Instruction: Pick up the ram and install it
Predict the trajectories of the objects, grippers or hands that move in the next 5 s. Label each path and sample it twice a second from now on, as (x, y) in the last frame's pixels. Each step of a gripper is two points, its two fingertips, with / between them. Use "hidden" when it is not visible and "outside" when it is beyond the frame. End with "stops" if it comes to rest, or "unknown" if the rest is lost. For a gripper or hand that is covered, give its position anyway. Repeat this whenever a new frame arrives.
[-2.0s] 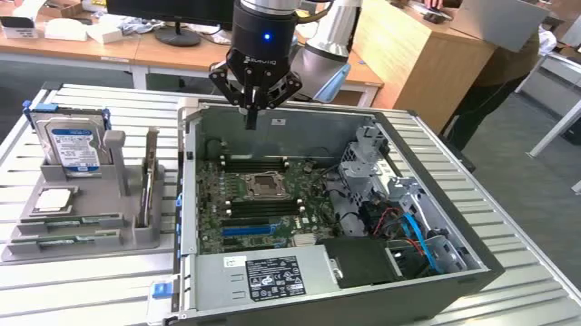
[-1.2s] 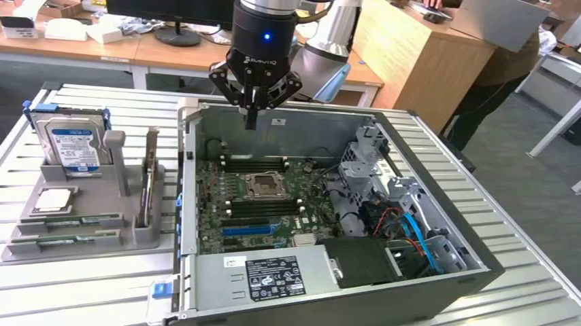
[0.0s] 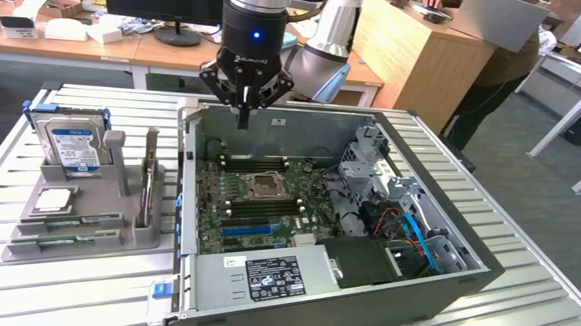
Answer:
gripper: (243, 126)/(243, 126) (237, 126)/(237, 126) (232, 126)/(232, 126) (227, 125)/(227, 125) (221, 125)/(221, 125) (217, 125)/(217, 125) (212, 125)/(212, 125) (207, 124)/(206, 124) (200, 124)/(200, 124) (195, 124)/(195, 124) (189, 124)/(189, 124)

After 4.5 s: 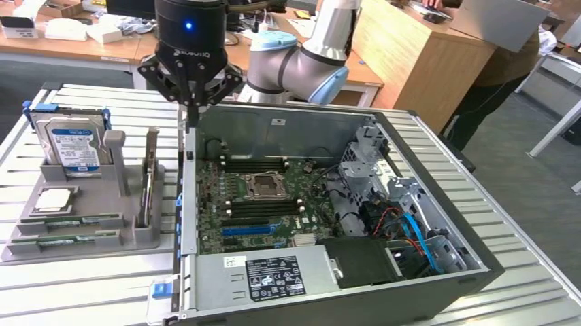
gripper: (195, 124)/(195, 124) (189, 124)/(189, 124) (183, 123)/(183, 123) (177, 123)/(177, 123) (170, 123)/(170, 123) (163, 123)/(163, 123) (154, 123)/(154, 123) (145, 122)/(145, 122) (136, 122)/(136, 122) (127, 122)/(127, 122) (118, 122)/(118, 122)

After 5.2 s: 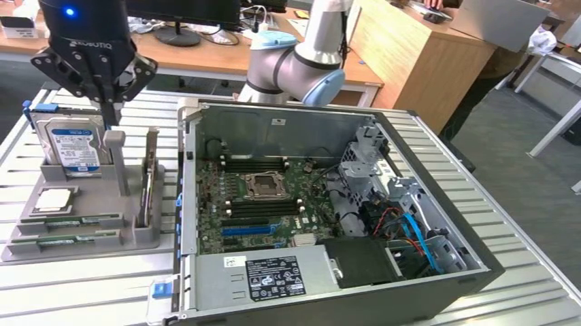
gripper: (115, 122)/(115, 122) (107, 122)/(107, 122) (100, 122)/(100, 122) (93, 122)/(93, 122) (85, 122)/(85, 122) (78, 122)/(78, 122) (71, 122)/(71, 122) (64, 121)/(64, 121) (57, 121)/(56, 121) stops

